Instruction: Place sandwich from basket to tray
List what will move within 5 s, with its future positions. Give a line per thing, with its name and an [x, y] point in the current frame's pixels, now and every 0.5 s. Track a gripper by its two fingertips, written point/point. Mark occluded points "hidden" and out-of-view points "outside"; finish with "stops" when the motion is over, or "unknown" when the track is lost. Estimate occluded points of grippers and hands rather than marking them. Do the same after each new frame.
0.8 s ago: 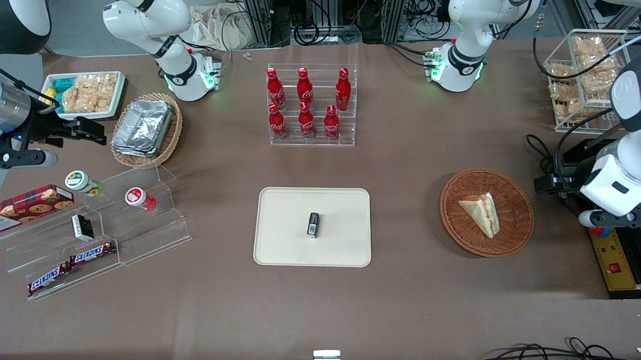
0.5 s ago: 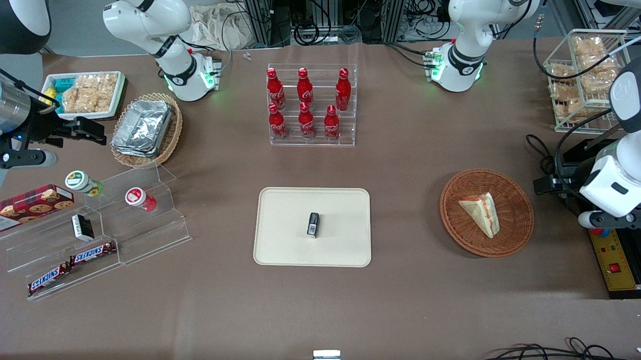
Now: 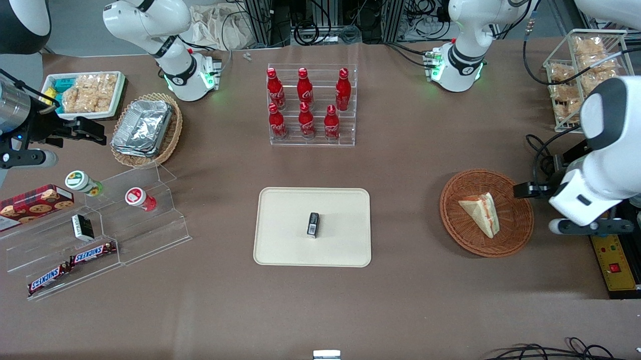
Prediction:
wrapped triangular sandwich: [482, 213] [482, 213] [482, 213] [482, 213] [482, 213] [482, 213] [479, 215] [491, 206] [487, 200] [469, 200] [423, 214]
gripper: [518, 201]/[557, 200] [478, 209]/[510, 204] [474, 207]/[503, 201] [473, 211]/[499, 202] [482, 212]/[502, 203] [483, 214]/[497, 205] [483, 215]/[488, 211] [495, 205]/[500, 202] [506, 196]/[511, 194] [478, 194]/[483, 192] [425, 203]/[429, 203]

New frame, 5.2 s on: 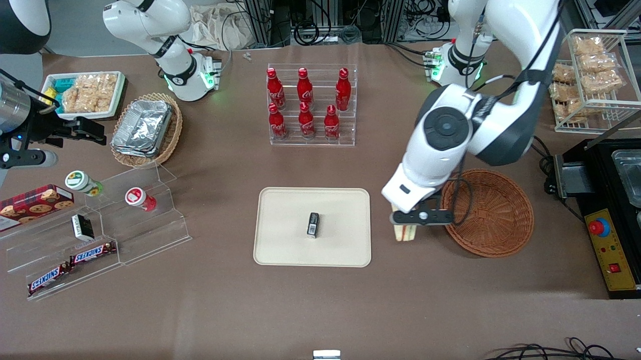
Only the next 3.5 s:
wrapped triangular sandwich: [405, 220] hidden hidden hidden hidden [356, 219] stops
gripper: [403, 209]/[407, 209] [372, 220]/[375, 220] [358, 215]/[361, 215] [355, 216]/[366, 217] [346, 216]/[374, 217] [355, 222]/[384, 218] [415, 199]/[450, 199] [486, 191]/[525, 193]

